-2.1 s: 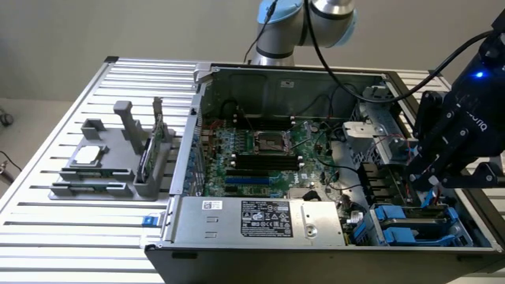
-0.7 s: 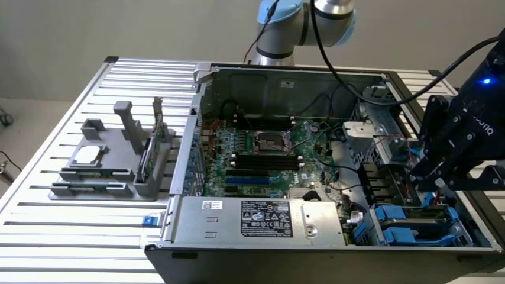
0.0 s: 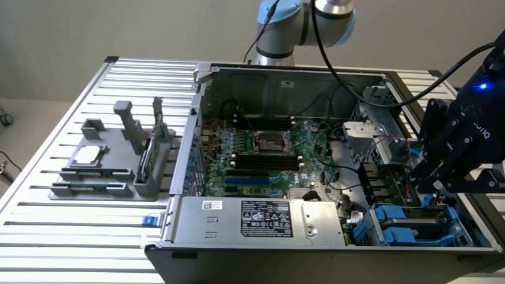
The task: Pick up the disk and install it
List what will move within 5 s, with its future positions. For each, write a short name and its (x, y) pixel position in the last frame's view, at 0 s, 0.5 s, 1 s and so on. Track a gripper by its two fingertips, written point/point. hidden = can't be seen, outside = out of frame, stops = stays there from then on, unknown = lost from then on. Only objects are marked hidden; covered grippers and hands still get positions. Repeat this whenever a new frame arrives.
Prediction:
gripper: (423, 194)/(416, 180) (421, 193)/(416, 182) (419, 190)/(417, 186) (418, 191)/(416, 187) (417, 194)/(415, 190) (416, 197)/(414, 193) (416, 201)/(414, 196) (417, 204)/(415, 200) stops

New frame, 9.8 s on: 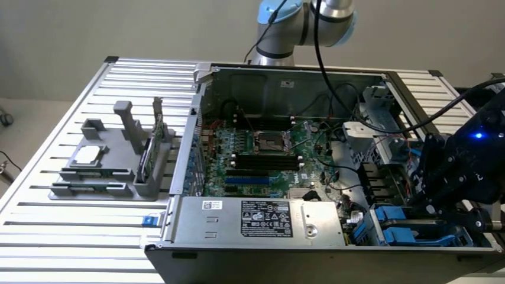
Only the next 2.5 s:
gripper: (415, 213)/(413, 209) (415, 214)/(413, 208) (420, 212)/(416, 202) (424, 206)/(420, 196) (411, 204)/(406, 194) (402, 203)/(399, 194)

